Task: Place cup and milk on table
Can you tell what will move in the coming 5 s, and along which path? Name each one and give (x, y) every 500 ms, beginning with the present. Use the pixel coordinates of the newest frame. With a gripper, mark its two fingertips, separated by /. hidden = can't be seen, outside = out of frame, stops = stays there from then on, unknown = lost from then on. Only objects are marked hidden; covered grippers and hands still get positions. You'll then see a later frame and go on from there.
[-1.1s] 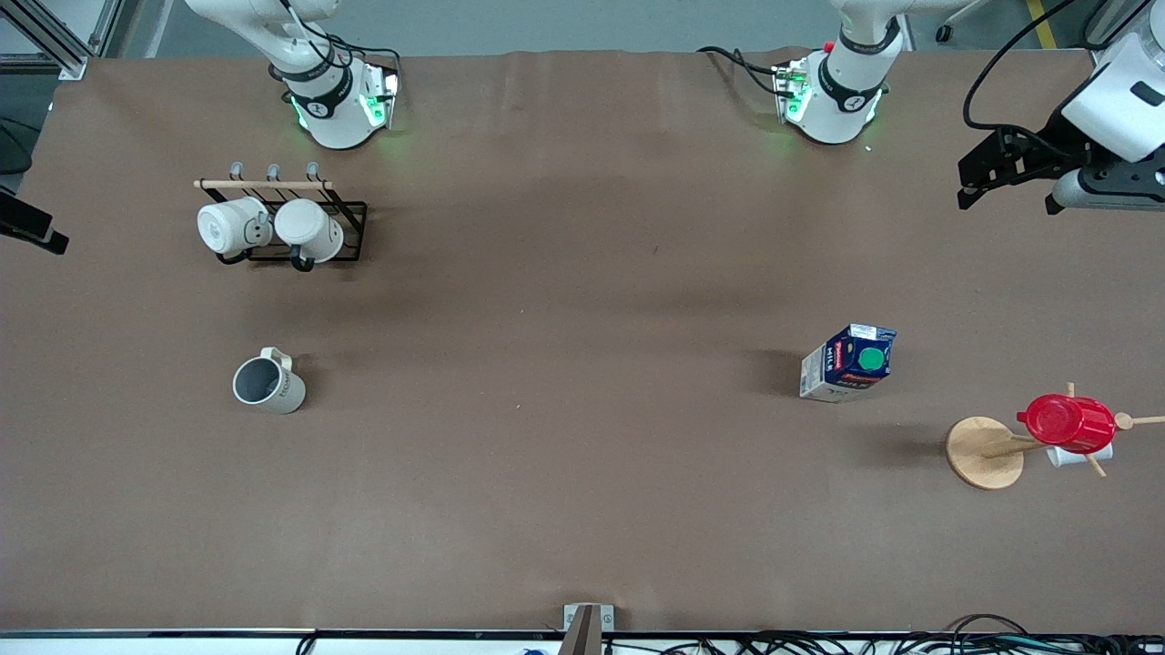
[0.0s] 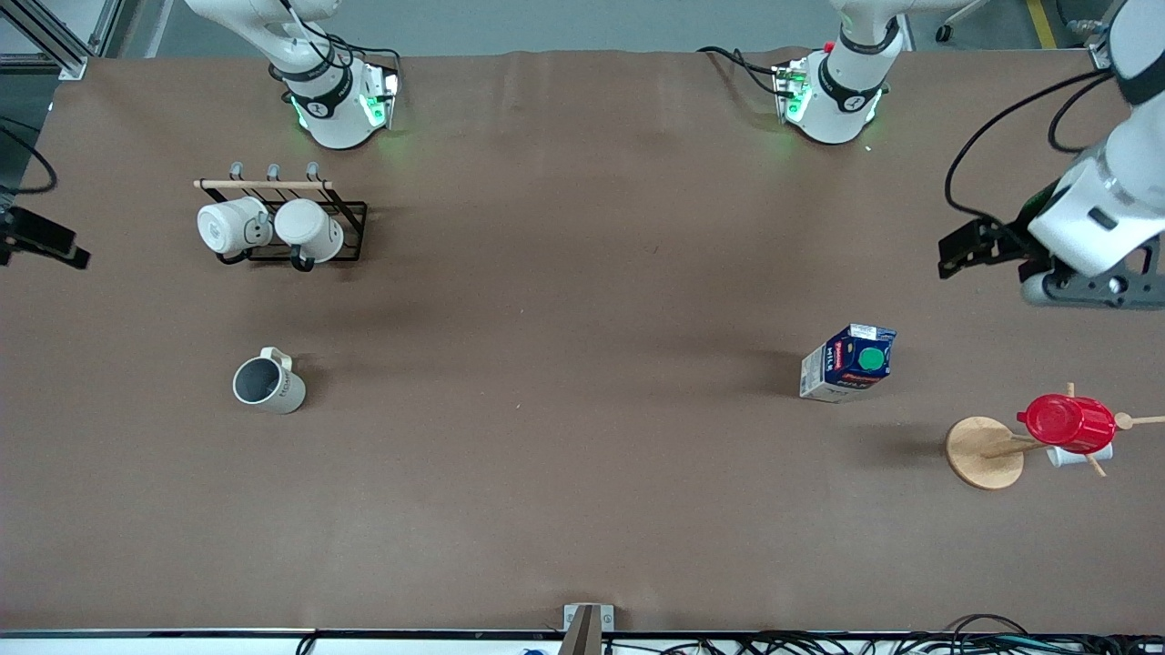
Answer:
grey mug: (269, 382) (269, 382) (269, 382) (269, 382) (269, 382) (297, 372) (377, 363) (463, 348) (512, 351) (519, 353) (527, 355)
blue and white milk carton: (846, 364) (846, 364) (846, 364) (846, 364) (846, 364) (848, 364) (848, 365) (803, 362) (744, 349) (682, 342) (619, 336)
robot's left gripper: (943, 275)/(1016, 278) (885, 329)/(949, 329) (843, 340)/(901, 342) (839, 352)/(896, 354) (840, 354)/(884, 356) (847, 355)/(878, 356) (854, 350)/(885, 352) (809, 341)/(841, 342) (747, 325)/(779, 322) (684, 319)/(713, 312) (613, 318)/(640, 310)
robot's right gripper: (17, 262)/(89, 265) (149, 355)/(206, 354) (200, 377)/(252, 373) (214, 381)/(264, 376) (239, 380)/(255, 378) (252, 374)/(255, 374) (356, 362)/(358, 362) (444, 341)/(446, 342) (496, 341)/(498, 343) (513, 343)/(515, 344) (496, 338)/(525, 357)

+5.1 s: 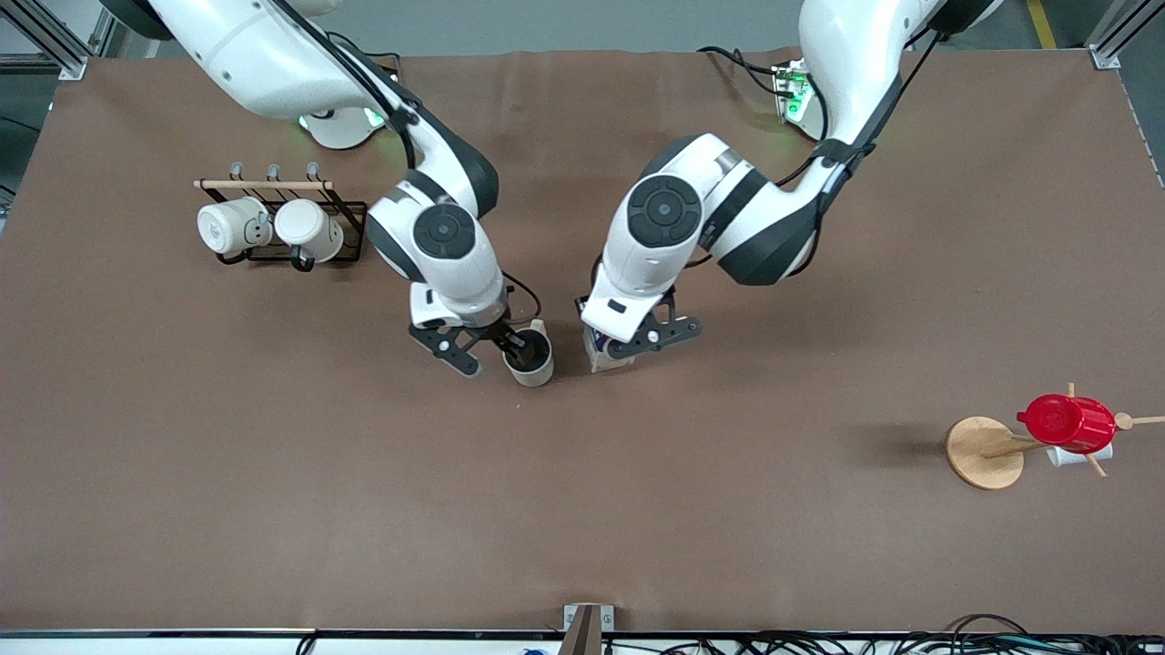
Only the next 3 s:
blue and white milk carton: (608, 335) (582, 328) stops
robot's left gripper: (604, 317)/(631, 310) (575, 311)/(601, 305) (566, 316)/(592, 309) (550, 319)/(603, 306) (663, 311)/(727, 289) (857, 261)/(934, 242) (916, 221)/(997, 207)
robot's right gripper: (486, 335)/(519, 358) (340, 329)/(394, 350) (139, 319)/(205, 331) outside/(74, 242) outside/(68, 235) outside/(77, 236) (1, 229)/(80, 236)

